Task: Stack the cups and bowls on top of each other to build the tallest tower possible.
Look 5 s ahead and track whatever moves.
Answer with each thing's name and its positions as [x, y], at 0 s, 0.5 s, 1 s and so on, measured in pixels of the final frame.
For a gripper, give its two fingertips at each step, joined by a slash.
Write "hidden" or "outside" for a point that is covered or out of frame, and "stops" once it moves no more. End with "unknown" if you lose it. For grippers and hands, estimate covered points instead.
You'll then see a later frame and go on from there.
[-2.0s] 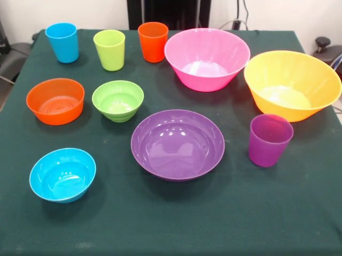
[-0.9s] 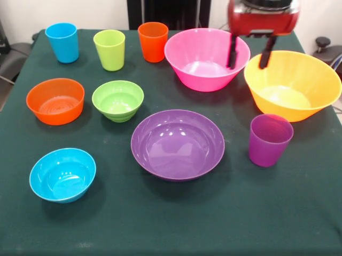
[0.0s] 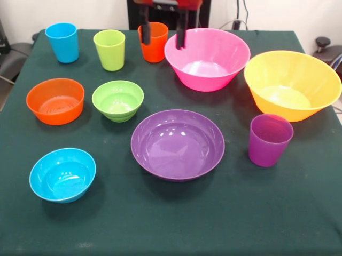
robot gripper: [146, 44]/[180, 49] [127, 30]/[159, 36] [127, 51]/[159, 57] [143, 82]/[174, 85] [163, 107]/[193, 110] [162, 138]/[194, 140] [153, 167]/[186, 170] [153, 176]/[183, 179] [153, 170]/[184, 173] [155, 160]/[186, 163] [157, 150]/[188, 153]

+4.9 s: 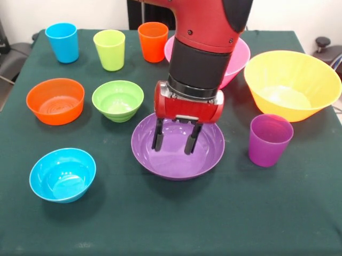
purple shallow bowl: [178, 145] [178, 145] [178, 145] [179, 154] [182, 169] [183, 186] [184, 194] [185, 191] [185, 187] stops
robot gripper: [157, 150]/[188, 154] [157, 146]/[186, 149] [161, 158]/[188, 161] [161, 176]/[190, 179] [162, 192]/[192, 195] [163, 209]/[194, 212] [163, 219]/[195, 222] [167, 209]/[198, 213] [168, 188]/[198, 191] [169, 182]/[199, 185] [173, 170]/[204, 173]

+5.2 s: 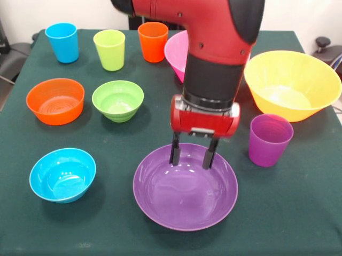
purple translucent cup: [269, 140] [269, 140] [269, 140] [269, 140] [269, 140] [269, 140] [269, 140] [269, 140] [269, 140] [271, 137] [275, 134]
robot gripper: [174, 165]/[206, 169] [199, 147]/[234, 151] [245, 150]/[283, 153] [274, 153]/[313, 156] [272, 152]/[311, 156] [266, 149]/[304, 154] [269, 144]/[306, 149] [268, 137]/[303, 142] [260, 141]/[293, 148] [251, 152]/[281, 160] [251, 156]/[280, 163]

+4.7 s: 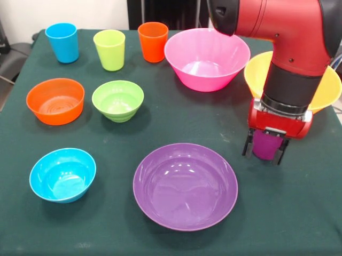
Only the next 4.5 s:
robot gripper: [246, 157]/[276, 164] [253, 155]/[283, 163] [259, 151]/[289, 158] [271, 139]/[304, 146] [280, 130]/[316, 137] [294, 123]/[329, 131] [290, 117]/[323, 125] [282, 116]/[313, 124] [273, 123]/[302, 131] [268, 127]/[297, 135]

